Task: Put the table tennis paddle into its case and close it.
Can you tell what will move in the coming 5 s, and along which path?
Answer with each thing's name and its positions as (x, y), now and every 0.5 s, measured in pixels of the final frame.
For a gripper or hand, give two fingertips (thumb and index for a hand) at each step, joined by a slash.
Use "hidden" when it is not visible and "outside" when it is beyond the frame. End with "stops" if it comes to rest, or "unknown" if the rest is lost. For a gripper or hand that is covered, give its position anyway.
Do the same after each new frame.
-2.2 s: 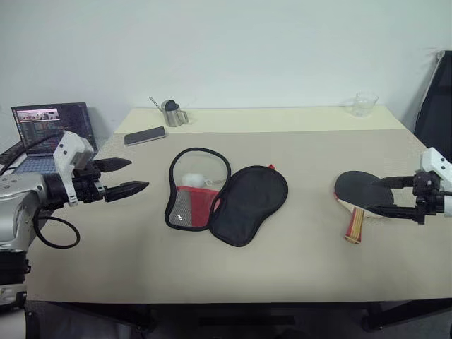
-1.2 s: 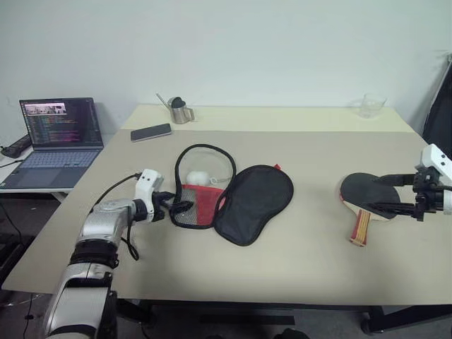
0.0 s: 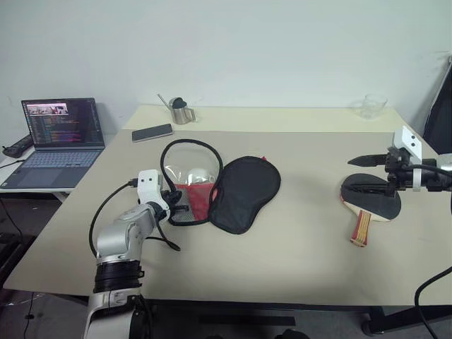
black and red paddle case: (221, 186) (232, 172) (245, 168) (244, 171) (244, 173) (245, 173) (238, 174) (229, 176) (226, 175) (222, 174) (220, 174)
table tennis paddle: (369, 203) (370, 203) (370, 204) (370, 203) (370, 203) (371, 204) (363, 202) (344, 195) (304, 180) (265, 165) (241, 158)
white and yellow plush keychain: (199, 178) (203, 166) (211, 162) (208, 162) (208, 162) (209, 162) (203, 164) (195, 166) (191, 165) (187, 165) (185, 165)
left gripper: (179, 194)/(182, 196) (196, 179)/(199, 182) (216, 177)/(220, 180) (211, 182)/(219, 187) (205, 182)/(219, 195) (211, 177)/(224, 199) (218, 177)/(229, 203) (212, 177)/(223, 202) (191, 180)/(205, 204) (170, 183)/(186, 206) (157, 186)/(175, 208)
right gripper: (347, 162)/(342, 186) (345, 164)/(339, 188) (342, 169)/(337, 193) (343, 177)/(336, 199) (354, 188)/(348, 202) (369, 200)/(358, 206) (366, 212)/(347, 216) (348, 207)/(338, 208) (310, 193)/(301, 195) (273, 180)/(263, 182) (250, 174)/(240, 176)

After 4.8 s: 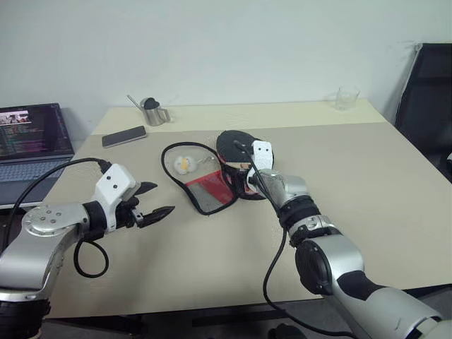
black and red paddle case: (220, 174) (219, 174) (217, 174) (217, 174) (219, 174) (222, 174) (227, 173) (229, 173) (251, 161) (251, 167) (254, 167)
table tennis paddle: (241, 156) (241, 159) (243, 158) (243, 163) (246, 162) (249, 163) (254, 163) stops
white and yellow plush keychain: (185, 165) (184, 165) (182, 166) (182, 166) (184, 165) (187, 165) (192, 164) stops
left gripper: (157, 185)/(175, 207) (155, 186)/(174, 209) (150, 186)/(170, 208) (147, 184)/(168, 208) (134, 182)/(157, 201) (143, 180)/(165, 194) (169, 184)/(184, 193) (185, 186)/(191, 189) (244, 159)/(247, 163) (249, 175)/(253, 180) (192, 144)/(210, 157)
right gripper: (250, 172)/(240, 174) (250, 176)/(241, 178) (251, 175)/(242, 177) (254, 178)/(236, 179) (269, 145)/(250, 146) (275, 156)/(268, 177) (282, 158)/(279, 182) (292, 150)/(287, 173) (303, 143)/(293, 165) (339, 113)/(316, 126) (294, 159)/(299, 166)

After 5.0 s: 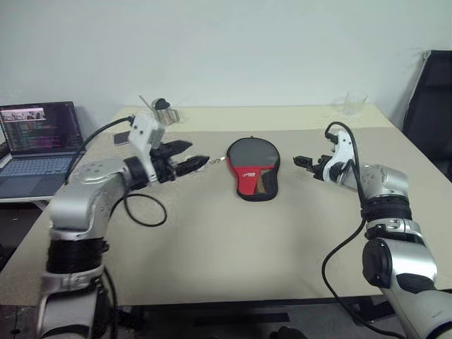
black and red paddle case: (254, 167) (254, 167) (250, 168) (244, 168) (241, 169) (243, 175) (249, 189) (257, 204) (263, 223) (263, 235) (262, 239)
table tennis paddle: (254, 163) (254, 163) (251, 164) (245, 164) (242, 165) (244, 171) (250, 185) (257, 199) (263, 218) (263, 229) (262, 233)
white and yellow plush keychain: (193, 164) (194, 165) (190, 165) (185, 166) (185, 167) (188, 167) (196, 164) (204, 167) (214, 179) (216, 184) (216, 186)
left gripper: (192, 144)/(210, 157) (159, 174)/(179, 195) (155, 174)/(176, 195) (154, 174)/(176, 195) (157, 174)/(178, 196) (163, 172)/(184, 194) (176, 170)/(194, 193) (189, 169)/(205, 192) (199, 169)/(213, 192) stops
right gripper: (294, 159)/(299, 166) (278, 172)/(288, 187) (261, 178)/(271, 192) (249, 182)/(258, 193) (247, 184)/(251, 192) (251, 193)/(253, 199) (261, 213)/(263, 218) (272, 233)/(274, 239) (285, 257)/(288, 263) (286, 271)/(288, 277) (284, 274)/(286, 281)

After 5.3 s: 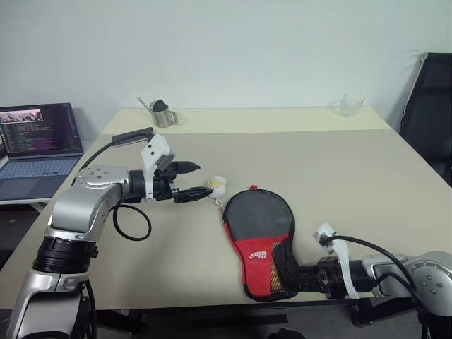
white and yellow plush keychain: (217, 186) (217, 186) (220, 186) (219, 185) (222, 176) (232, 166) (256, 169) (279, 179) (285, 182) (280, 180) (276, 179)
round white device with black dots: hidden hidden hidden hidden hidden hidden (84, 137) (127, 159) (126, 170) hidden hidden
left gripper: (201, 167)/(214, 190) (198, 155)/(216, 174) (199, 157)/(218, 170) (210, 176)/(225, 186) (219, 176)/(228, 183) (231, 166)/(236, 172) (254, 166)/(258, 173) (278, 175)/(280, 184) (282, 176)/(285, 188) (270, 166)/(278, 182) (262, 150)/(272, 173)
right gripper: (282, 277)/(285, 284) (282, 201)/(270, 216) (263, 178)/(244, 196) (258, 198)/(240, 215) (255, 208)/(238, 225) (255, 214)/(237, 232) (255, 223)/(237, 242) (256, 229)/(238, 247) (254, 231)/(237, 248) (271, 224)/(257, 246) (293, 185)/(278, 202)
human hand: outside outside outside outside outside outside (79, 154)/(91, 120) (122, 178)/(140, 143) (120, 189)/(147, 155) outside outside

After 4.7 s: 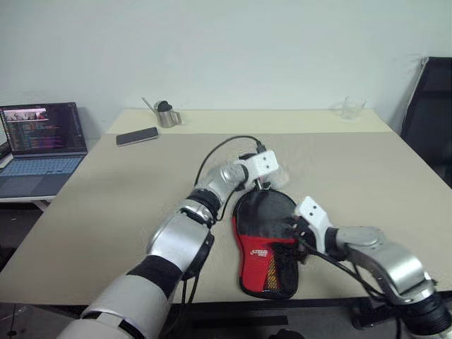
black and red paddle case: (266, 242) (266, 242) (266, 242) (266, 242) (268, 242) (268, 242) (270, 242) (272, 243) (274, 244) (271, 251) (269, 254)
table tennis paddle: (267, 235) (267, 235) (267, 235) (267, 235) (268, 235) (269, 235) (271, 236) (272, 237) (274, 238) (273, 245) (271, 248)
white and yellow plush keychain: (277, 178) (276, 180) (276, 180) (277, 180) (279, 180) (291, 179) (308, 185) (314, 207) (321, 230) (318, 267) (315, 287)
round white device with black dots: hidden hidden hidden hidden hidden (3, 211) (6, 218) hidden hidden hidden (1, 268)
left gripper: (263, 161)/(273, 177) (262, 143)/(271, 170) (256, 194)/(272, 213) (254, 195)/(269, 215) (268, 203)/(284, 223) (271, 202)/(287, 222) (274, 202)/(290, 222) (276, 203)/(293, 222) (278, 204)/(295, 222) (284, 208)/(299, 226) (286, 209)/(300, 228)
right gripper: (282, 220)/(271, 244) (300, 162)/(282, 173) (304, 138)/(282, 133) (288, 167)/(272, 167) (282, 179)/(273, 181) (294, 177)/(286, 180) (311, 183)/(302, 187) (315, 203)/(308, 210) (321, 225)/(314, 235) (318, 259)/(313, 274) (314, 277)/(309, 296)
human hand: outside outside outside (11, 225)/(0, 217) (13, 226)/(1, 217) (25, 230)/(13, 218) (37, 239)/(25, 223) outside outside outside (14, 282)/(4, 258)

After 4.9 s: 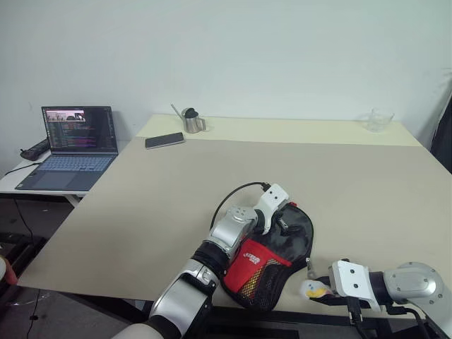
black and red paddle case: (270, 254) (265, 253) (265, 251) (265, 251) (263, 248) (259, 241) (254, 232) (255, 232) (258, 231) stops
table tennis paddle: (273, 249) (267, 246) (267, 244) (267, 244) (264, 242) (260, 235) (254, 225) (255, 225) (258, 225) stops
white and yellow plush keychain: (315, 290) (317, 272) (320, 266) (320, 266) (318, 263) (314, 256) (311, 248) (312, 248) (316, 249) stops
left gripper: (288, 210)/(302, 228) (278, 206)/(292, 225) (264, 182)/(276, 206) (237, 190)/(244, 218) (226, 193)/(232, 223) (225, 192)/(232, 222) (225, 191)/(233, 220) (232, 185)/(242, 211) (251, 184)/(264, 206) (262, 191)/(277, 212) (263, 194)/(278, 215)
right gripper: (314, 281)/(309, 298) (311, 258)/(309, 286) (319, 209)/(316, 242) (309, 213)/(297, 230) (299, 212)/(292, 221) (287, 202)/(286, 210) (273, 188)/(271, 195) (274, 185)/(268, 196) (299, 182)/(290, 203) (316, 206)/(308, 234) (315, 232)/(308, 258)

